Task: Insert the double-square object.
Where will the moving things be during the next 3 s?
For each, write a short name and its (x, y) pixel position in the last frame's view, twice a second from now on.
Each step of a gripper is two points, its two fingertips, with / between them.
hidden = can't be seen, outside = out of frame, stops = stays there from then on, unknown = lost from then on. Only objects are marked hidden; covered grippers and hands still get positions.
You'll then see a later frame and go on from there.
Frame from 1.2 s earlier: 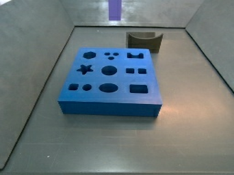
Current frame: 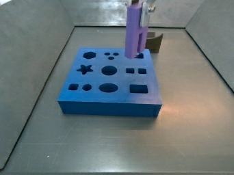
purple double-square peg: (137, 29) (134, 43) (133, 54) (136, 54) (137, 53) (137, 53) (138, 56)
gripper: (145, 25)/(130, 21) (138, 41)/(129, 34) (133, 54)/(130, 46) (137, 53)/(137, 45) (137, 52)/(137, 45) (136, 52)/(135, 44) (138, 54)/(137, 46)

